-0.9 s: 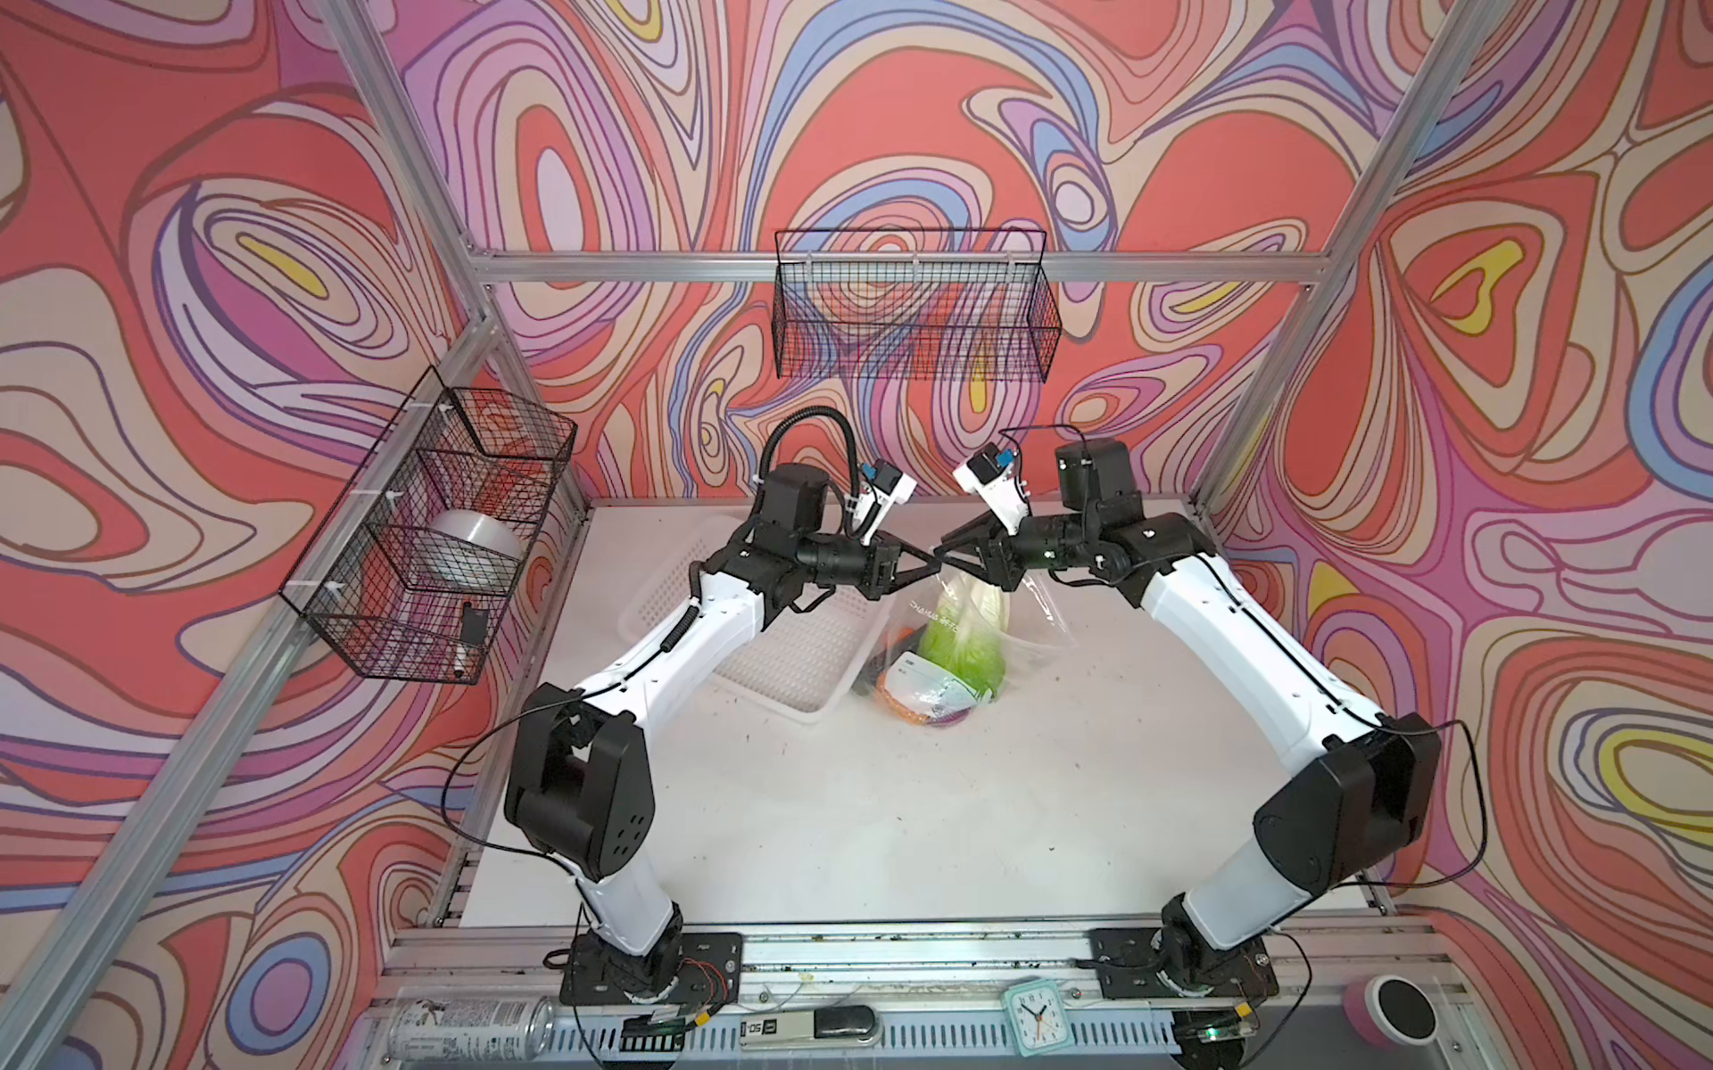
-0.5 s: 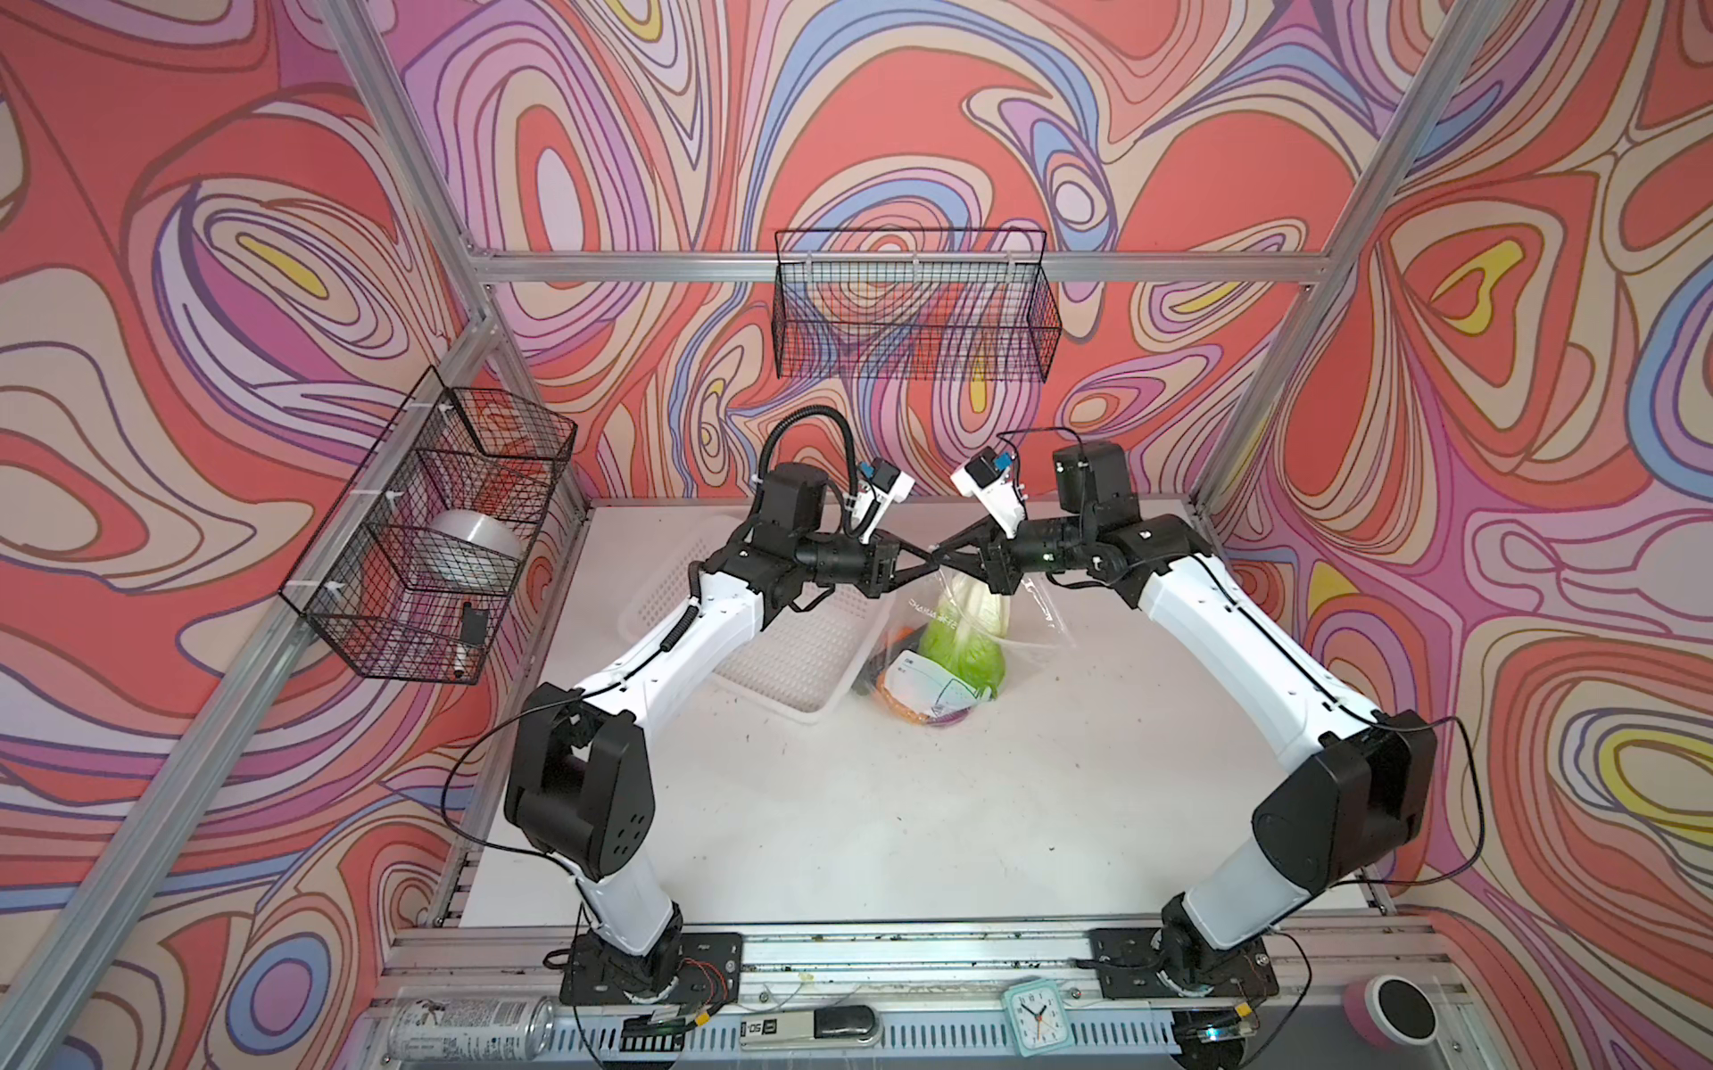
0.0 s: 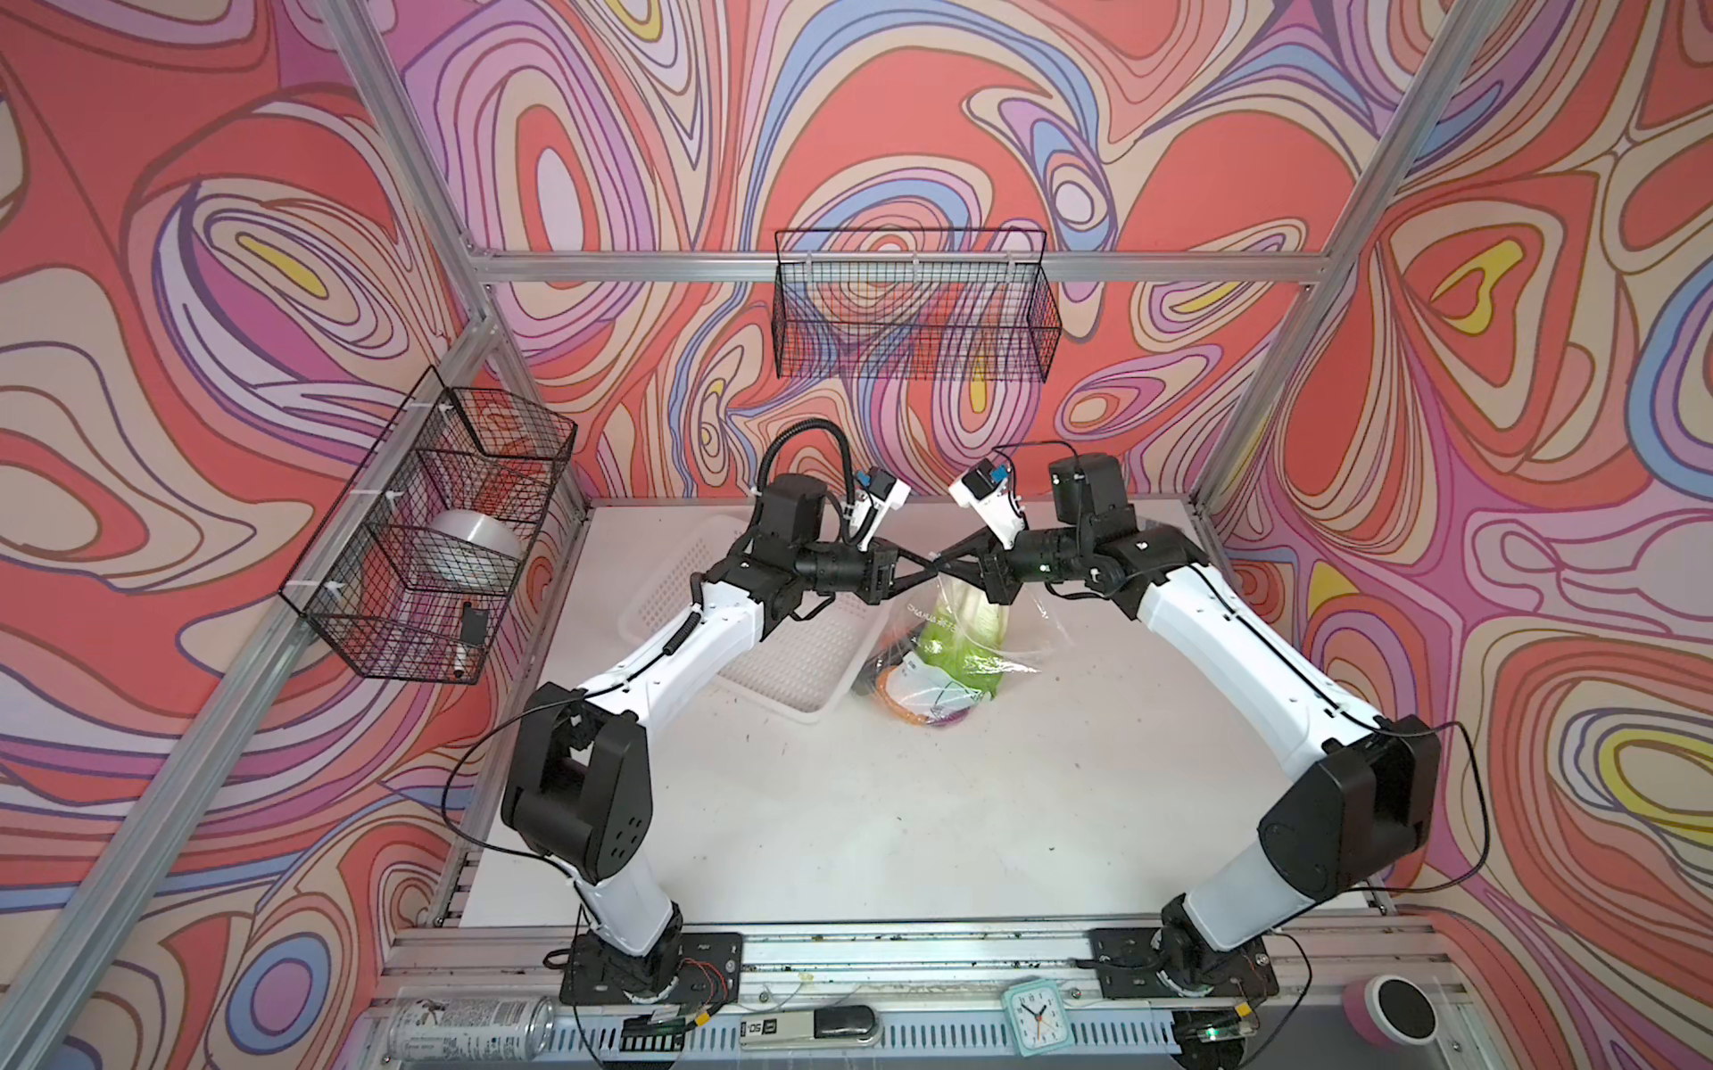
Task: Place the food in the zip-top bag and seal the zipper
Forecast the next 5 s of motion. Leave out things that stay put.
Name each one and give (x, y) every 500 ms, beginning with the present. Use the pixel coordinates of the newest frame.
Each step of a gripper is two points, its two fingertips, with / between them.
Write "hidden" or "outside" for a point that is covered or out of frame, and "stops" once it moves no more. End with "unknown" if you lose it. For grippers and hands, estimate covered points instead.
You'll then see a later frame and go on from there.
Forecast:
robot's left gripper: (935, 569)/(935, 569) (930, 560)/(930, 561) (913, 549)/(914, 549) (896, 534)/(896, 534) (899, 534)/(900, 534) stops
robot's right gripper: (939, 564)/(940, 562) (943, 563)/(946, 560) (966, 583)/(970, 580) (1011, 642)/(1016, 639) (1014, 642)/(1031, 633) (979, 597)/(996, 588) (980, 606)/(992, 599) (987, 609)/(990, 607) (997, 626)/(1001, 624) (1011, 655)/(1016, 653) (1021, 676)/(1026, 674)

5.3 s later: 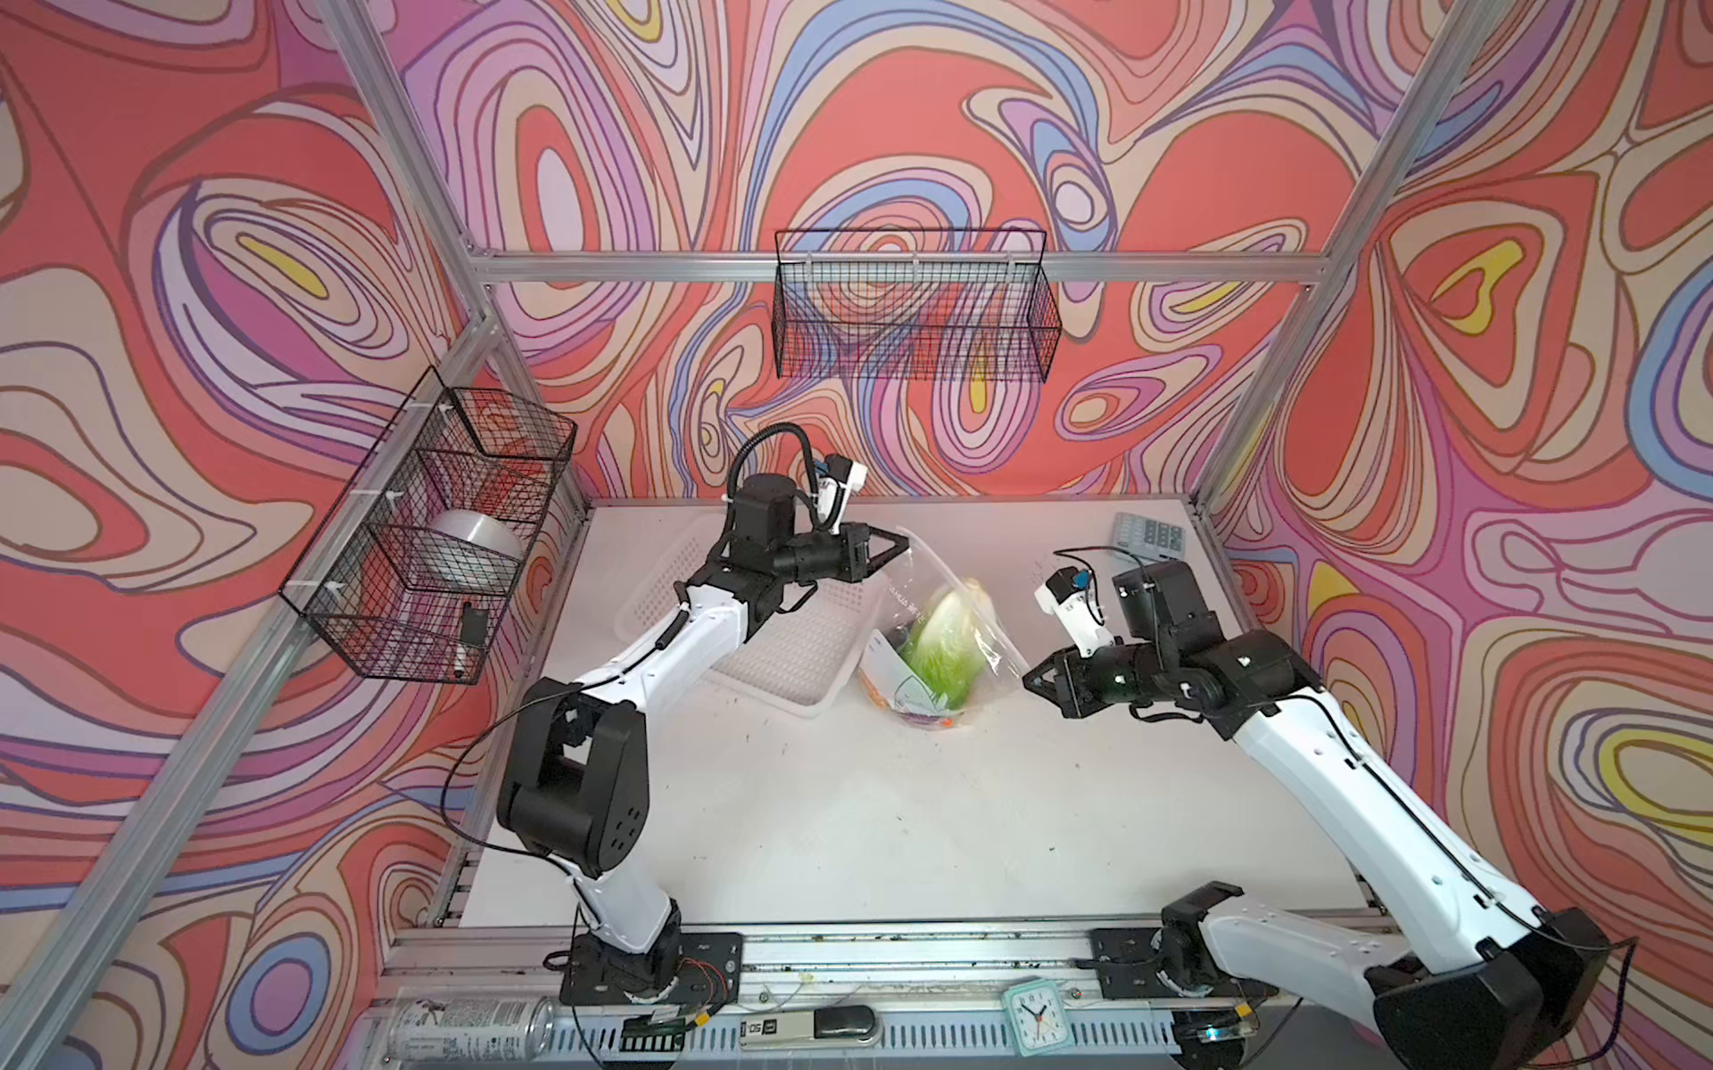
clear zip-top bag of vegetables: (934, 645) (934, 645) (964, 643) (980, 691) (977, 700) (982, 677) (985, 661) stops
robot's left gripper: (905, 542)/(905, 542) (903, 543)/(904, 543) (918, 543)/(918, 543) (934, 596)/(935, 596) (932, 625)/(946, 625) (815, 564)/(879, 567) (742, 606)/(810, 600) (679, 614)/(749, 600) (609, 667)/(681, 646) (615, 667)/(684, 652) (641, 668)/(706, 658)
robot's right gripper: (1026, 683)/(1031, 681) (1030, 688)/(1035, 687) (1050, 625)/(1053, 624) (1071, 642)/(1075, 641) (1054, 636)/(1059, 636) (1063, 585)/(1067, 586) (1036, 565)/(1050, 570) (1097, 539)/(1157, 559) (1100, 636)/(1160, 653) (1095, 634)/(1157, 645) (1095, 613)/(1157, 625)

